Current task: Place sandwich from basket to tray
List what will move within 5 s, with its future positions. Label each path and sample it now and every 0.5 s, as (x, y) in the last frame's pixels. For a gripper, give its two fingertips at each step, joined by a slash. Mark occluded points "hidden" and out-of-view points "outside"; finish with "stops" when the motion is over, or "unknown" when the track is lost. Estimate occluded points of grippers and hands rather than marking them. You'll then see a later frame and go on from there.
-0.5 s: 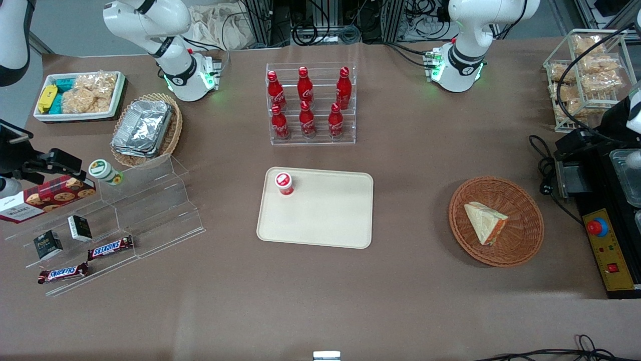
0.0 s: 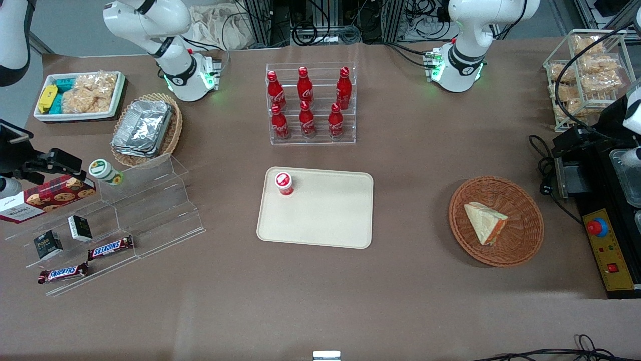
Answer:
triangular sandwich: (485, 222) (485, 222) (485, 222) (485, 222) (485, 223) (491, 222) (519, 206) (522, 161) (431, 139) (378, 179) hidden
gripper: (557, 161)/(596, 156) (537, 188)/(571, 181) (509, 220)/(538, 211) (488, 234)/(515, 226) (482, 235)/(505, 228) (495, 236)/(502, 234) (534, 213)/(542, 211) (530, 164)/(539, 162) (436, 141)/(445, 138) (382, 187)/(389, 184) (357, 206)/(363, 204)

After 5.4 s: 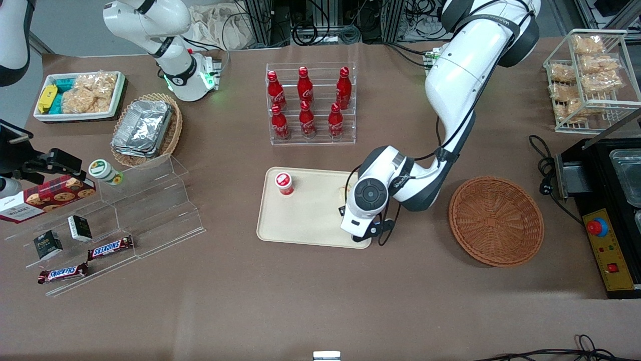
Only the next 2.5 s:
gripper: (355, 210)/(359, 209) (349, 220)/(364, 213) (394, 227)/(420, 206) (475, 221)/(502, 198) (532, 209)/(568, 195) (553, 184)/(593, 178)

